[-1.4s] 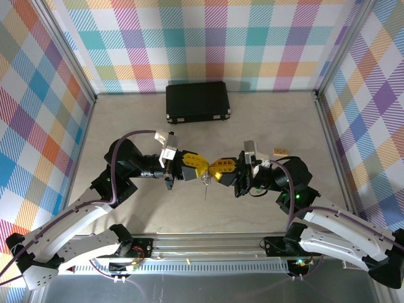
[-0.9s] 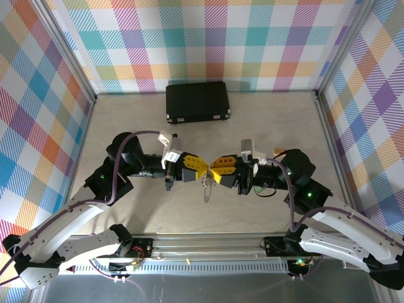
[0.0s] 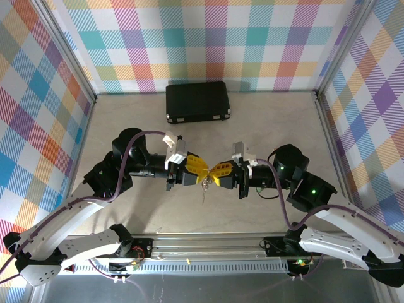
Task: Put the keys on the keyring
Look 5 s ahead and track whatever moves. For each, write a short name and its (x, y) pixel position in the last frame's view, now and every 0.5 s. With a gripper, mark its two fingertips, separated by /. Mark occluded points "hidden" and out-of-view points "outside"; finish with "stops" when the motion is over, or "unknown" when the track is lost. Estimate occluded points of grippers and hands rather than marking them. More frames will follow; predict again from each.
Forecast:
robot's left gripper: (208, 169)/(208, 174) (208, 166)/(208, 171) (209, 170)/(209, 170) (209, 170)/(209, 170) (205, 168)/(205, 168) (200, 173)/(200, 173) (199, 177)/(199, 177) (198, 178)/(198, 178) (198, 178)/(198, 178) (199, 177)/(199, 177) (200, 175)/(200, 176)
robot's right gripper: (210, 173)/(210, 173) (212, 172)/(212, 172) (211, 171)/(211, 171) (211, 175)/(213, 167) (214, 174)/(226, 152) (241, 155)/(261, 155) (250, 181)/(270, 187) (251, 191)/(272, 199) (249, 189)/(268, 196) (254, 196)/(266, 200) (257, 195)/(263, 197)

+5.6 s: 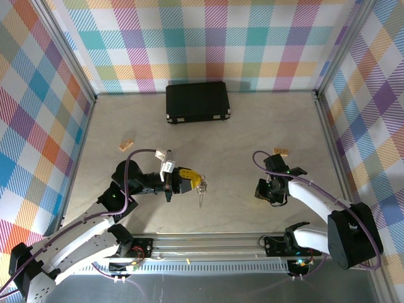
metal keyring with silver keys: (202, 189) (201, 189) (199, 190) (199, 190) (194, 190) stops
green key tag: hidden hidden hidden (242, 187) hidden hidden hidden (217, 196) stops
robot's left gripper: (200, 177)/(200, 177) (199, 178)/(199, 178) (198, 178)/(198, 178) (197, 179)/(197, 179) (192, 180)/(192, 180) stops
robot's right gripper: (258, 196)/(263, 198) (256, 190)/(261, 191) (257, 190)/(259, 191) (251, 188)/(251, 188) (221, 184)/(222, 184) (220, 194)/(221, 194) (221, 196)/(224, 195) (223, 202)/(236, 202) (220, 199)/(229, 201) (223, 199)/(227, 200) (223, 197)/(223, 197)

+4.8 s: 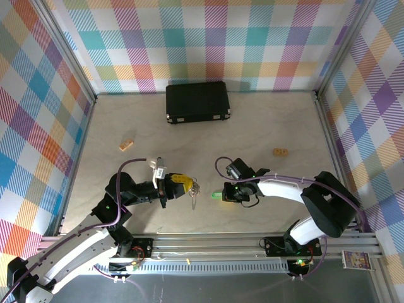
green key tag: (218, 196) (220, 194) (224, 197) (228, 200) (230, 201) hidden hidden hidden hidden hidden (232, 204)
robot's right gripper: (224, 199)/(225, 199) (227, 199)/(227, 199) (235, 207)/(235, 207) (231, 206)/(238, 205) (231, 208)/(242, 207) (230, 209)/(243, 205) (230, 205)/(236, 202) stops

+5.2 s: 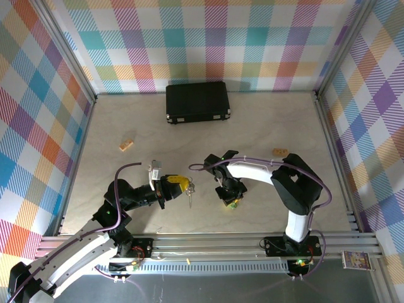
green key tag: (232, 204) (232, 204) hidden hidden hidden hidden hidden hidden (206, 184) (203, 185) (198, 188)
robot's right gripper: (230, 204)/(235, 202) (231, 204)/(240, 201) (229, 210)/(237, 205) (230, 210)/(236, 207) (232, 209)/(236, 207) (233, 208)/(235, 207) (235, 207)/(236, 207) (226, 196)/(227, 196) (214, 182)/(214, 181) (206, 187)/(206, 187) (201, 185)/(201, 184)

